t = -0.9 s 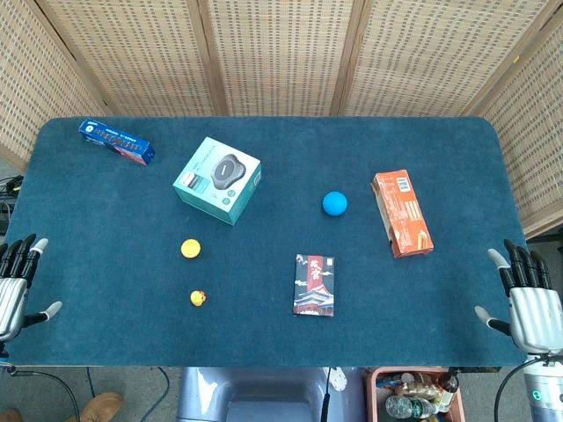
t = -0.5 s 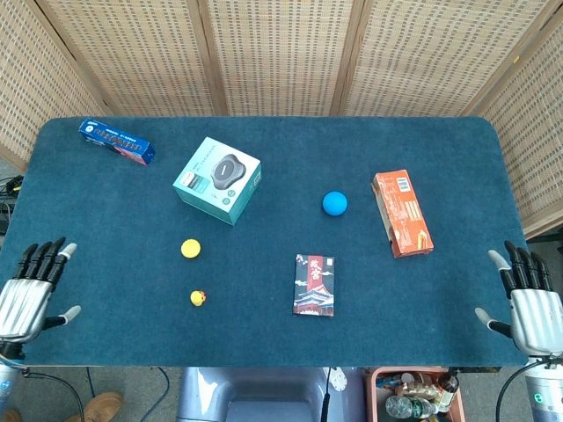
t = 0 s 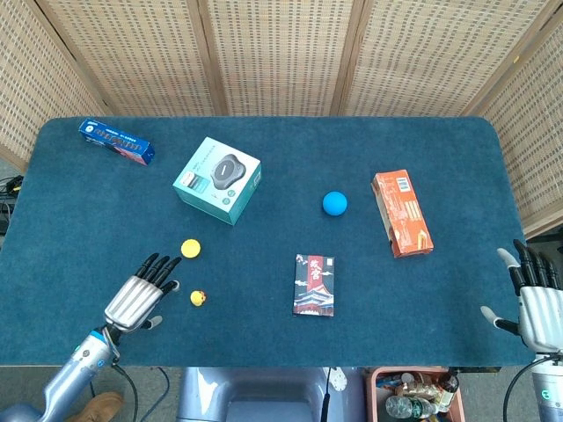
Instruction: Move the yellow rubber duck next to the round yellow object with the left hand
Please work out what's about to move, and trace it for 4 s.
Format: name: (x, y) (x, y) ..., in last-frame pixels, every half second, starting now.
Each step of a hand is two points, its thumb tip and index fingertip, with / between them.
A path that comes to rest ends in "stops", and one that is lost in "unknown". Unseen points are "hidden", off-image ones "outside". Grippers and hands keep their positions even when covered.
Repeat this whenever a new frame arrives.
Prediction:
yellow rubber duck: (198, 298) (198, 298) (198, 298) (197, 294) (190, 269) (186, 254) (188, 248) stops
left robot hand: (160, 318)/(177, 286) (177, 307)/(191, 283) (188, 303)/(200, 286) (192, 301)/(202, 286) (186, 278)/(193, 261) (185, 262)/(190, 245) (187, 255)/(193, 234) (182, 257)/(189, 216) (172, 260)/(177, 202)
right robot hand: (482, 308)/(499, 250) (487, 307)/(505, 249) (489, 306)/(507, 248) (487, 306)/(506, 248) (487, 305)/(505, 247) (488, 304)/(507, 246) stops

